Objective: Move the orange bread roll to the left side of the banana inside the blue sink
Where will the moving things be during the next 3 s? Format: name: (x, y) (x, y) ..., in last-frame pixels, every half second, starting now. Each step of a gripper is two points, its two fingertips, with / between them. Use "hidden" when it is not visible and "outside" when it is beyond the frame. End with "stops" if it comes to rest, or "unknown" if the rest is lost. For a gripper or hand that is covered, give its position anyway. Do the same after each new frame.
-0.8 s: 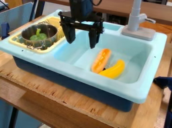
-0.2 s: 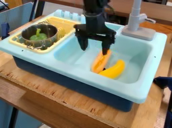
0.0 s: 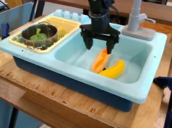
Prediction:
orange bread roll: (101, 61) (101, 60) (102, 57) (102, 53) (87, 53) (86, 59) (89, 57)
black robot gripper: (89, 49)/(109, 54) (92, 55)/(111, 59) (94, 55)/(110, 59) (95, 54)/(109, 59) (80, 54)/(94, 60) (79, 58)/(92, 64) (84, 56)/(96, 62)

